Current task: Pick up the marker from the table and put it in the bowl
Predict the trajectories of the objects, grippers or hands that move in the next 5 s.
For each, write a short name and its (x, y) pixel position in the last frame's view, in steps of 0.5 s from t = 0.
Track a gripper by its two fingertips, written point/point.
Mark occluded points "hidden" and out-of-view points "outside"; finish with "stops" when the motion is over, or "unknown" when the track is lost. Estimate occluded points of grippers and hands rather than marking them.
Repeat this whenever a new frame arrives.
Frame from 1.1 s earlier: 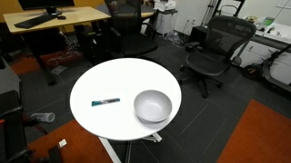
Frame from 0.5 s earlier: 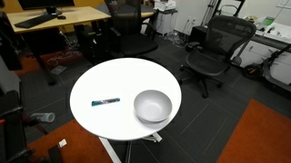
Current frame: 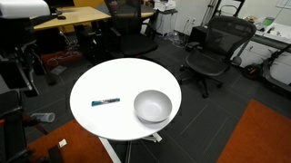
teal marker: (105, 102) (105, 102) (105, 102) (105, 102) (105, 102) (106, 102) (106, 102) (106, 102) (115, 92) (127, 82) (142, 81)
gripper: (35, 94)/(41, 75) (60, 95)/(65, 77) (87, 99)/(89, 84) (100, 101)/(100, 87) (103, 103)/(104, 89) (105, 105)/(106, 92) (106, 107)/(106, 98) (108, 105)/(108, 102) (114, 96)/(114, 93) (128, 85)/(128, 81) (145, 83)/(144, 80)

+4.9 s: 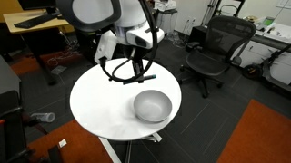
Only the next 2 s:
teal marker: (140, 79) (148, 87) (152, 99) (151, 107) (151, 107)
gripper: (142, 82)/(141, 79) (150, 89)/(149, 86) (156, 101)/(154, 94) (155, 100)/(152, 86) (136, 95)/(133, 79)

